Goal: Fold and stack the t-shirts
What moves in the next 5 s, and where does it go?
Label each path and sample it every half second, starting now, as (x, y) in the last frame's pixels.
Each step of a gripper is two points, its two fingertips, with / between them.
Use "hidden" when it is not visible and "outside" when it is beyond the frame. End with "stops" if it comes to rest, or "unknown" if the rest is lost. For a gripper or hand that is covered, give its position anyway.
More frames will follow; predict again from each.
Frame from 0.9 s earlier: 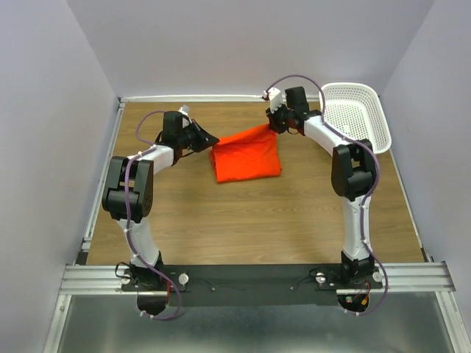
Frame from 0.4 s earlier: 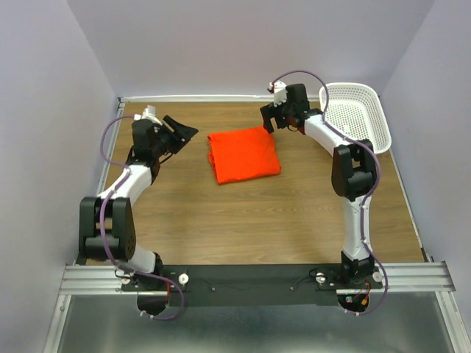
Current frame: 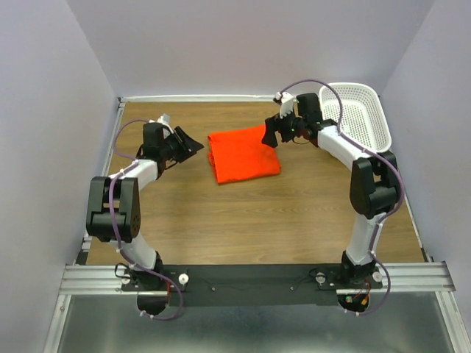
orange t-shirt: (244, 154) (244, 154) (244, 154) (244, 154) (244, 154) (243, 154) (240, 161) (237, 162) (237, 162) (237, 161) (228, 157)
robot's left gripper: (196, 151)/(202, 146) (207, 150)/(213, 146) (211, 143)/(215, 140) (210, 145)/(215, 143) (212, 147)/(216, 145) (215, 141)/(215, 141) (211, 167)/(211, 167) (188, 161)/(195, 158) (198, 190)/(208, 183) (210, 187)/(219, 177) (210, 175)/(210, 175)
robot's right gripper: (262, 142)/(277, 133) (262, 152)/(276, 144) (266, 152)/(279, 147) (270, 151)/(283, 147) (271, 151)/(283, 148) (272, 151)/(285, 147) (273, 152)/(285, 149) (271, 157)/(283, 155) (271, 154)/(282, 151) stops

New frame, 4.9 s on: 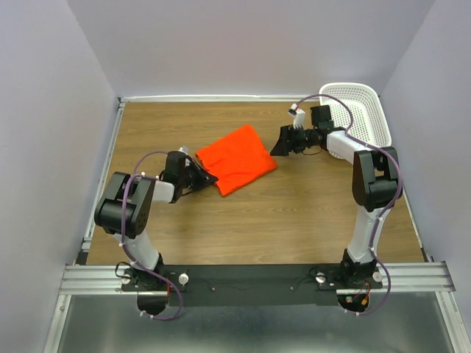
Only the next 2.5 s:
orange t-shirt: (236, 160) (191, 147) (154, 140) stops
robot's left gripper: (216, 179)/(216, 179) (165, 151)/(165, 151) (125, 152)/(126, 151) (101, 144)/(115, 138) (124, 126)/(151, 126) (135, 143)/(163, 146)
robot's right gripper: (271, 154)/(282, 150) (271, 151)/(282, 148) (271, 150)/(282, 147) (273, 149)/(284, 144) (307, 132)/(330, 121) (345, 141)/(374, 146)

